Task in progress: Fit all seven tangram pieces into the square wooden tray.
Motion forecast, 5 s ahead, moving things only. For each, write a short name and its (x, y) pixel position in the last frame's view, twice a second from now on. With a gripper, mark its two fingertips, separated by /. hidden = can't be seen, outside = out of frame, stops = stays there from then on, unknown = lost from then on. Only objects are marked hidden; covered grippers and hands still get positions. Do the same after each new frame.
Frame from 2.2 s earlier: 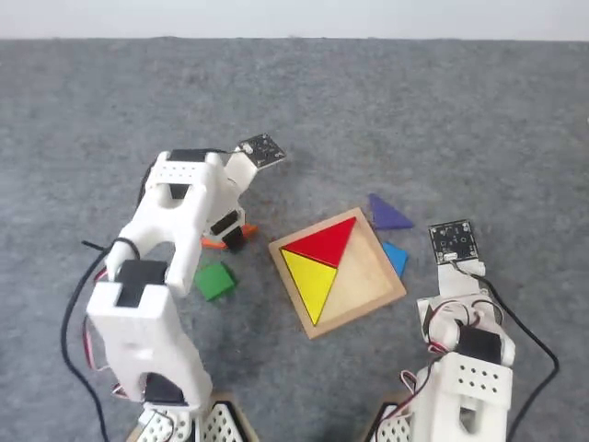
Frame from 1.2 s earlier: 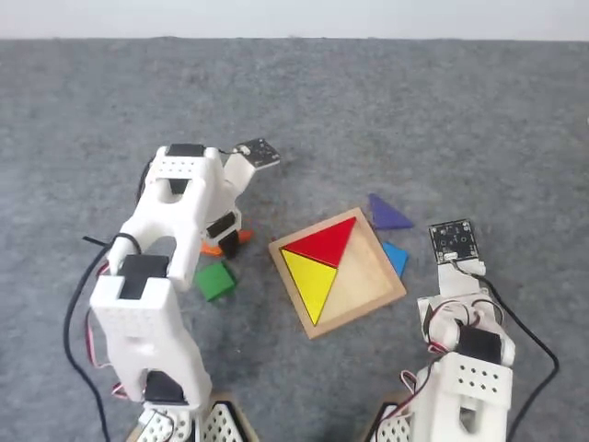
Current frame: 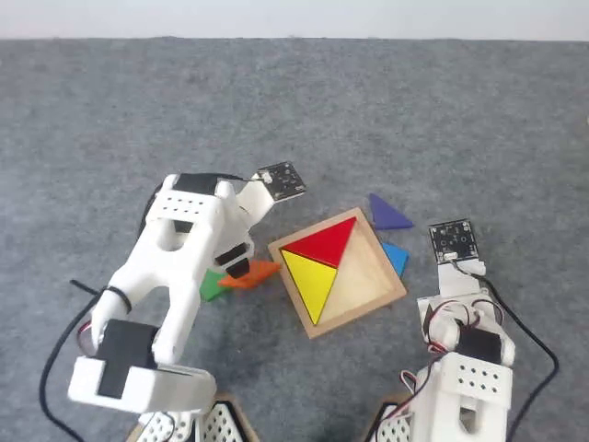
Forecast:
orange parallelogram piece: (249, 274) (246, 275) (242, 276) (238, 277) (243, 273) (244, 272) (239, 268) (243, 239) (246, 219) stops
green square piece: (213, 281) (212, 278) (211, 275) (210, 273) (208, 269) hidden (198, 268) (187, 256) (179, 248) stops
left gripper: (238, 276)/(230, 259) (242, 278)/(233, 260) (246, 280)/(236, 262) (250, 282)/(238, 263) (249, 270)/(238, 254) (249, 283)/(238, 261) (245, 286)/(234, 260) (247, 254)/(236, 231) (250, 232)/(239, 211) stops

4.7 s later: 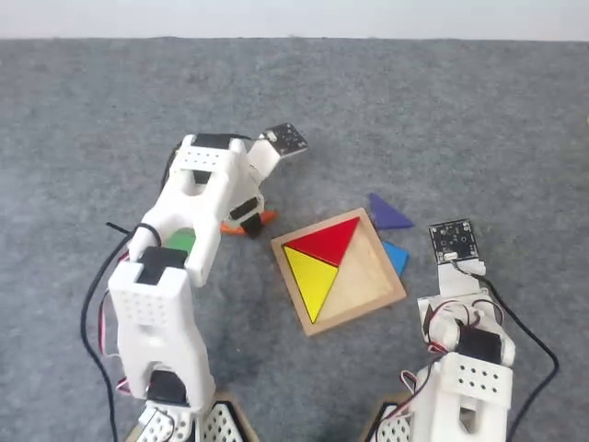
orange parallelogram piece: (248, 222) (244, 220) (242, 243) (237, 245) (231, 242) (226, 239) (226, 239) (227, 239) (235, 238) (262, 235) (289, 231)
left gripper: (253, 237)/(242, 214) (248, 233)/(240, 212) (244, 257)/(238, 234) (244, 249)/(237, 228) (244, 235)/(235, 218) (245, 223)/(233, 209) (240, 234)/(228, 218) (236, 246)/(223, 226) (240, 253)/(227, 232) (269, 247)/(256, 228) (297, 241)/(284, 223)

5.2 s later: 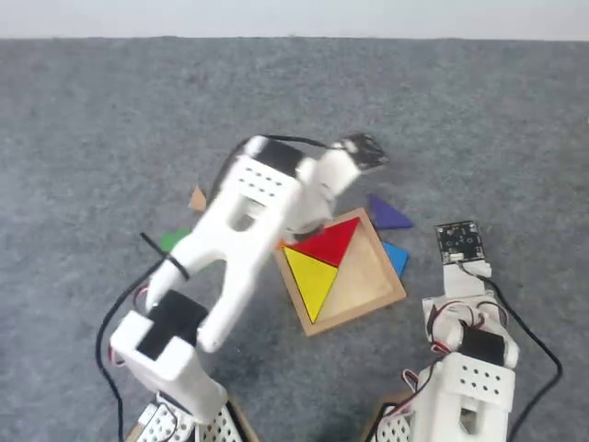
orange parallelogram piece: (298, 229) (314, 236) (325, 241) (320, 236) (285, 243) (240, 256) (235, 264) (231, 258) stops
left gripper: (306, 239)/(294, 222) (321, 245)/(308, 229) (331, 249)/(318, 233) (327, 245)/(314, 228) (289, 252)/(279, 235) (241, 267)/(234, 247) (233, 275)/(225, 253) (221, 256)/(212, 237) (223, 266)/(218, 243) (228, 270)/(225, 247) (237, 269)/(231, 246)
right gripper: (447, 331)/(460, 329) (457, 331)/(470, 330) stops

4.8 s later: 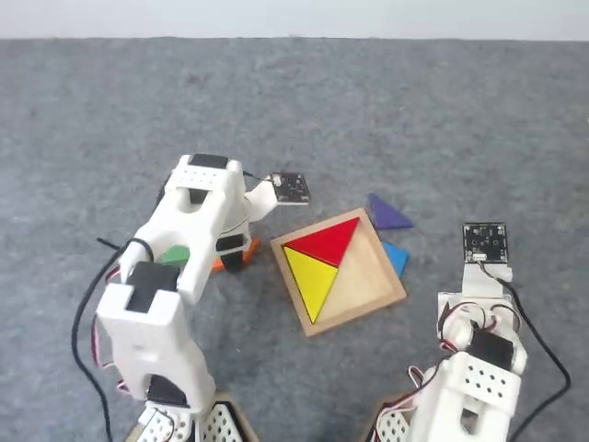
orange parallelogram piece: (234, 256) (237, 254) (228, 252) (237, 259) (242, 261) (238, 256) (234, 251) (234, 250) (238, 245) (285, 239) (344, 243)
left gripper: (233, 271)/(229, 247) (244, 265)/(235, 244) (238, 261)/(230, 239) (239, 268)/(232, 247) (245, 277)/(237, 252) (246, 267)/(234, 246) (247, 257)/(231, 240) (244, 262)/(229, 242) (245, 260)/(232, 238) (295, 250)/(279, 231) (358, 248)/(339, 234)
right gripper: (461, 331)/(474, 331) (461, 331)/(474, 331) (461, 331)/(474, 331) (461, 331)/(474, 331) (461, 331)/(474, 331) (461, 331)/(474, 331) (461, 331)/(474, 331) (461, 331)/(474, 331) (461, 331)/(474, 331) (470, 332)/(483, 334) (484, 335)/(497, 338)

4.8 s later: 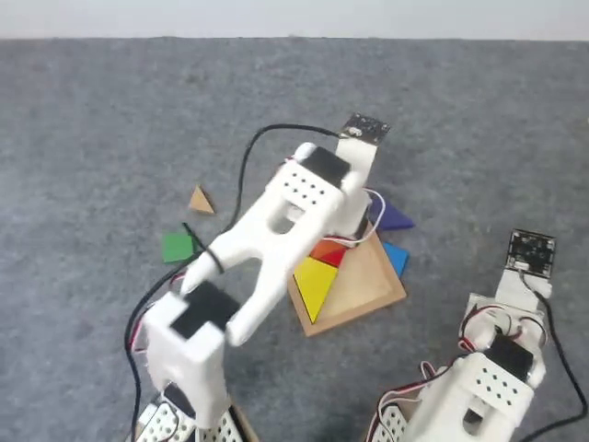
orange parallelogram piece: (337, 242) (355, 245) (359, 246) (358, 246) (358, 248) (357, 251) (357, 254) (357, 257) (357, 262) (357, 260) (361, 252)
left gripper: (350, 247)/(331, 233) (369, 251)/(350, 236) (372, 244)/(352, 230) (319, 218)/(295, 206) (267, 216)/(241, 207) (235, 236)/(208, 230) (202, 256)/(176, 253) (197, 261)/(170, 259) stops
right gripper: (484, 335)/(497, 338) (484, 335)/(497, 338) (482, 335)/(495, 337) (477, 332)/(490, 334) (452, 312)/(465, 313) (417, 281)/(430, 280) (381, 249)/(394, 247) (369, 257)/(382, 253) (363, 274)/(375, 270) (364, 269)/(377, 264) (367, 252)/(380, 249)

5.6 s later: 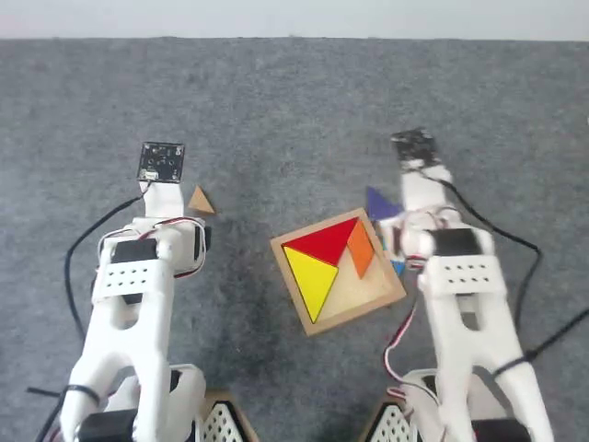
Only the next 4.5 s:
small tan triangle piece: (201, 202) (201, 202) (201, 202) (201, 202) (201, 202) (201, 202) (201, 203) (203, 205) (228, 206) (286, 240)
left gripper: (202, 264)/(175, 262) (200, 263)/(174, 255) (195, 251)/(170, 242) (198, 226)/(172, 221) (217, 201)/(188, 200) (218, 206)/(190, 201) (215, 214)/(190, 205) (216, 213)/(194, 204) (239, 212)/(219, 203) (298, 244)/(278, 234)
right gripper: (411, 259)/(424, 257) (421, 281)/(434, 279) (427, 294)/(440, 292) (427, 294)/(440, 292) (427, 295)/(440, 294) (427, 296)/(440, 294) (427, 296)/(440, 294) (427, 296)/(440, 294) (427, 296)/(440, 294) (448, 298)/(461, 297)

